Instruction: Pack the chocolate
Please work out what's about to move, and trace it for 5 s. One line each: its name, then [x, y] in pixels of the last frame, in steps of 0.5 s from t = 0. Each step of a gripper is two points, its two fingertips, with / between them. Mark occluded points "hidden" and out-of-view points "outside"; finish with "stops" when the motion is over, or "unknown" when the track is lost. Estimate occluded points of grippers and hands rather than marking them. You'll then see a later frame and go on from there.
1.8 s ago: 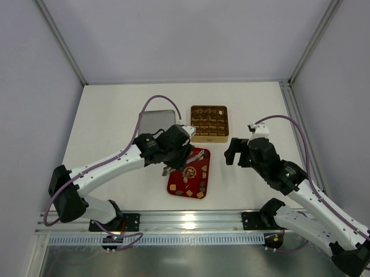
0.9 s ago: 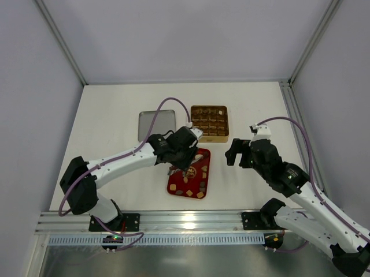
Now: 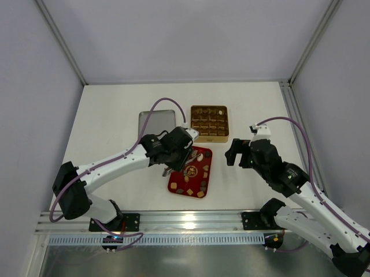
metal tongs: [182, 164] [182, 164] [185, 164] [186, 164] [186, 165] [187, 165] [188, 164] [188, 163] [188, 161] [187, 157] [187, 136]
cream oval chocolate: [200, 158] [200, 158] [200, 157] [200, 156] [200, 156] [201, 156] [201, 156] [201, 155] [201, 153] [201, 147] hidden
robot's left gripper: [178, 165]/[183, 168] [176, 163]/[184, 168] [180, 163]/[187, 167] [182, 163]/[188, 167] [182, 164]/[188, 168] [183, 164]/[189, 167] [184, 164]/[190, 168] [184, 163]/[189, 166] [184, 161]/[189, 164] [183, 157]/[188, 160] [185, 135]/[190, 137]

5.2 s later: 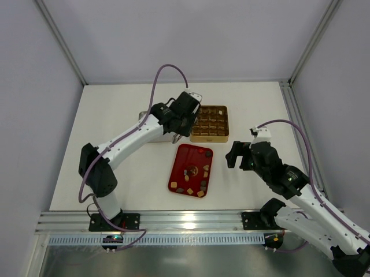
metal tongs: [187, 128] [188, 123] [189, 124] [189, 128] [189, 146] [187, 158] stops
robot's left gripper: [182, 130]/[188, 132] [184, 125]/[189, 127] [183, 124]/[190, 128] [182, 124]/[190, 127] [183, 147]/[191, 151] [182, 157]/[189, 161] [184, 159]/[191, 163] [185, 158]/[192, 162] [186, 159]/[192, 162] stops

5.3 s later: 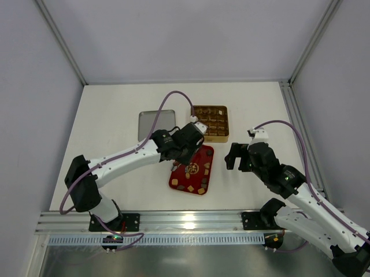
metal tongs: [187, 158] [191, 145] [194, 132] [196, 124] [196, 124] [193, 129] [185, 149] [174, 168] [171, 176] [171, 179] [174, 178]
robot's left gripper: [184, 157]/[188, 160] [189, 143]/[194, 146] [191, 127]/[196, 129] [193, 127]/[197, 129] [191, 126]/[198, 129] [190, 123]/[198, 126] [180, 143]/[187, 147] [167, 168]/[175, 172] [164, 178]/[172, 182] [166, 178]/[173, 183] [169, 177]/[176, 181]

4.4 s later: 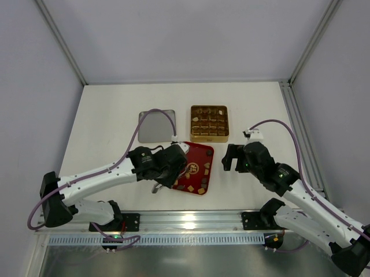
metal tongs: [171, 179] [173, 178] [175, 178] [175, 178] [178, 173] [182, 166] [188, 145] [197, 125] [202, 122] stops
small dark chocolate: [187, 170] hidden hidden hidden hidden hidden hidden hidden hidden hidden [213, 112]
robot's left gripper: [165, 179]/[173, 183] [169, 177]/[176, 181] [169, 177]/[175, 181] [170, 178]/[175, 181] [173, 174]/[177, 177] [178, 167]/[182, 170] [183, 151]/[187, 154] [195, 129]/[199, 131] [202, 124]/[206, 125] stops

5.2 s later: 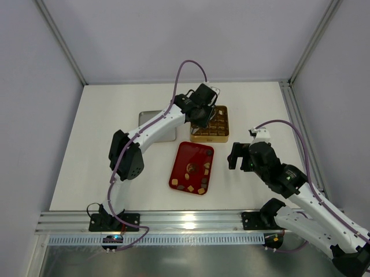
metal tongs: [204, 121] [204, 121] [186, 118] [130, 117] [111, 123] [108, 130] [109, 135] stops
robot's left gripper: [201, 123]/[206, 125] [201, 123]/[206, 125] [192, 118]/[198, 120] [126, 123]/[133, 121] [108, 130]/[115, 127] [102, 138]/[115, 132] [102, 141]/[118, 133] [107, 113]/[121, 107] [132, 123]/[140, 121] [135, 126]/[141, 124] [139, 126]/[141, 125]
robot's right gripper: [229, 157]/[250, 157] [229, 157]/[250, 157] [229, 157]/[250, 157] [223, 155]/[243, 153] [218, 154]/[237, 151] [217, 153]/[237, 151] [217, 154]/[237, 151] [214, 150]/[234, 147] [187, 125]/[205, 123] [173, 122]/[190, 120] [168, 125]/[184, 123]

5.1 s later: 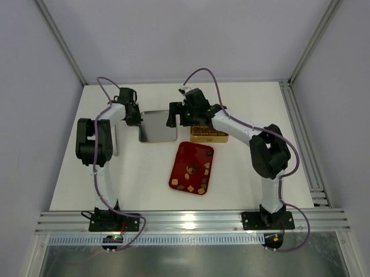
robot's right gripper: [167, 125]/[183, 123] [165, 121]/[181, 120] [166, 118]/[181, 117] [167, 120]/[182, 119] [166, 122]/[181, 120] [165, 122]/[180, 121] [165, 123]/[180, 122] [165, 123]/[180, 122] [165, 126]/[179, 125] [165, 126]/[178, 126] [159, 125]/[172, 126]

